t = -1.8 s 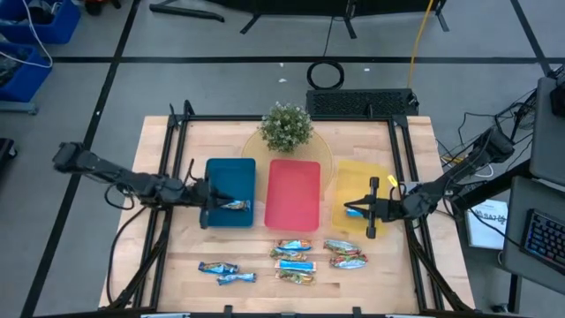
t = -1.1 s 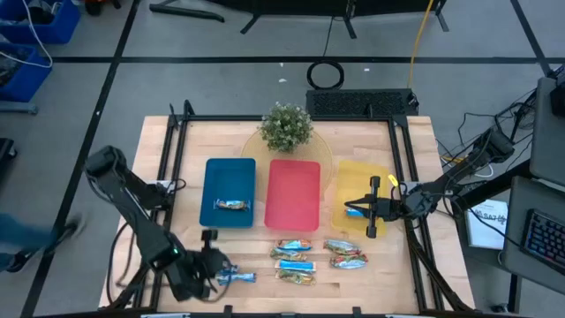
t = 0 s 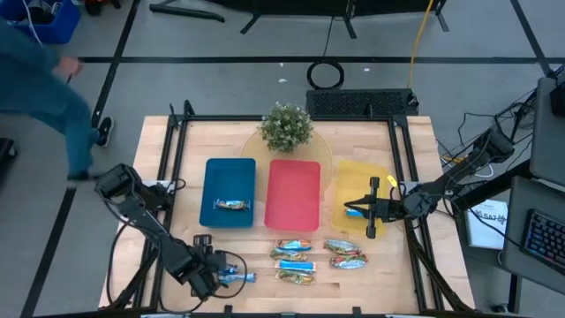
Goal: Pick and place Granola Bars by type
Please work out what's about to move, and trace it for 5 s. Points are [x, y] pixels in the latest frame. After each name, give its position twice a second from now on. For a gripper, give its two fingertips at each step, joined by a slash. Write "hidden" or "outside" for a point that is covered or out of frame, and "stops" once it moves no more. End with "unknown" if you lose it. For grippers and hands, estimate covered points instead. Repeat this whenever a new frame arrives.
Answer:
blue and white granola bar: [218, 268] [219, 268] [218, 265] [219, 247] [221, 217] [227, 193] [234, 189] [230, 193] [227, 193] stops
robot's left gripper: [209, 257]/[208, 272] [208, 257]/[208, 270] [205, 262]/[205, 265] [218, 248]/[217, 251] [231, 221]/[230, 223] [235, 186]/[235, 188] [231, 191]/[231, 193] [223, 199]/[223, 201] [224, 196]/[223, 209] [232, 182]/[232, 186] [231, 190]/[231, 190]

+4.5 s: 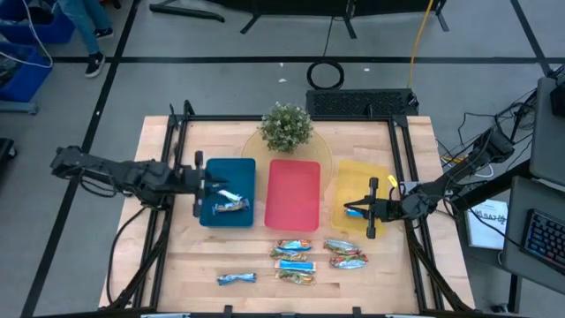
red and silver granola bar: [349, 261] [349, 261] [349, 261] hidden [349, 261] [349, 261] [349, 261] hidden [363, 201] stops
robot's right gripper: [344, 204]/[344, 204] [344, 204]/[344, 204] [339, 191]/[339, 191] [336, 244]/[336, 244] [339, 271]/[338, 263] [341, 268]/[339, 258] [336, 270]/[335, 262] [334, 270]/[334, 269] [347, 220]/[347, 218] [354, 194]/[355, 193] [355, 203]/[356, 200]

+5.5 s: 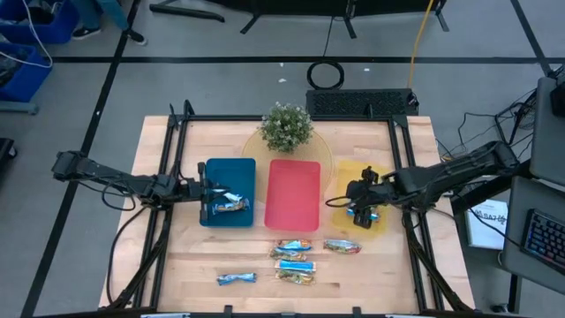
blue granola bar: [237, 278] [237, 278] [237, 278] [237, 278] [237, 278] [237, 278] [237, 278] [237, 278] [237, 278] [238, 269] [230, 227]
robot's left gripper: [231, 189]/[231, 191] [231, 188]/[231, 190] [231, 189]/[231, 191] [232, 194]/[232, 195] [234, 221]/[235, 223] [229, 263]/[229, 281] [230, 266]/[231, 288] [228, 263]/[229, 284] [229, 271]/[228, 277] [235, 268]/[233, 271] [229, 223]/[229, 226]
robot's right gripper: [348, 207]/[350, 195] [346, 189]/[346, 189] [348, 191]/[348, 191] [355, 191]/[355, 191] stops

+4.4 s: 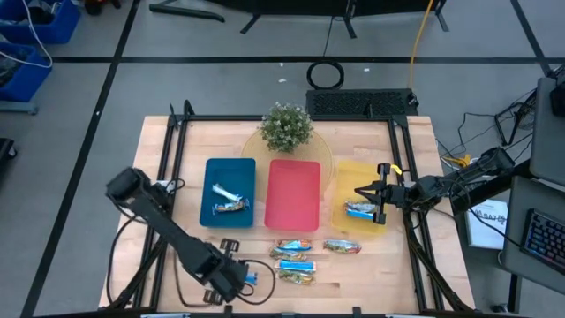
blue granola bar: [239, 277] [232, 235] [227, 197] [232, 196] [235, 202] stops
robot's left gripper: [232, 272]/[231, 274] [232, 234]/[231, 236] [226, 197]/[226, 199] [223, 199]/[223, 201] [242, 196]/[241, 203] [230, 205]/[230, 206] [229, 205]/[228, 207] [230, 199]/[229, 201] stops
robot's right gripper: [355, 190]/[355, 190] [355, 190]/[355, 190] [355, 190]/[355, 190] [355, 190]/[355, 190] [354, 191]/[354, 191] [353, 192]/[353, 192] [351, 182]/[351, 182] [332, 198]/[332, 196] [330, 254]/[328, 239] [333, 249]/[333, 235] [334, 253]/[334, 239]

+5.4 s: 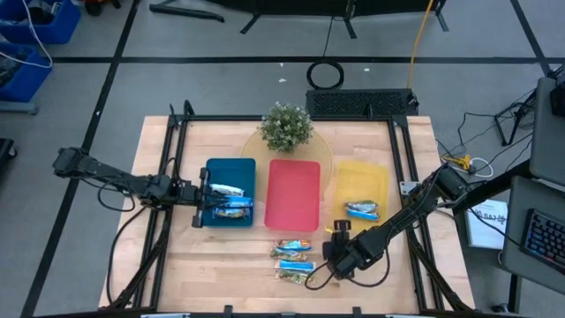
robot's left gripper: [230, 199]/[230, 201] [230, 199]/[230, 201] [230, 199]/[230, 201] [230, 199]/[230, 201] [230, 199]/[230, 201] [230, 199]/[230, 201] [230, 199]/[230, 201] [230, 199]/[230, 201] [230, 197]/[230, 198] [228, 180]/[228, 182] [238, 200]/[237, 202]
robot's right gripper: [332, 253]/[332, 244] [328, 249]/[328, 248] [344, 213]/[343, 211] [356, 196]/[356, 194] [356, 190]/[356, 188] [356, 200]/[357, 198] [353, 202]/[355, 195] [350, 193]/[351, 190] [346, 193]/[346, 193] stops

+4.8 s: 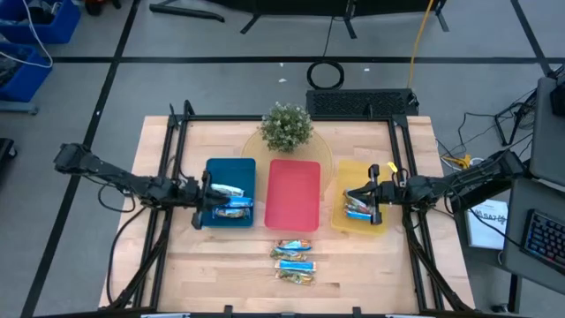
green and gold granola bar: [295, 276] [295, 276] [295, 276] [295, 276] [295, 276] [295, 276] [295, 276] [296, 276] [293, 285] [278, 268] [280, 219]
robot's left gripper: [231, 201]/[231, 203] [257, 216]/[257, 222] [289, 259]/[285, 277] [295, 275]/[292, 294] [287, 269]/[284, 287] [285, 267]/[283, 284] [289, 269]/[287, 286] [289, 271]/[288, 282] [286, 282]/[285, 285] [274, 268]/[273, 271] [272, 213]/[272, 215]

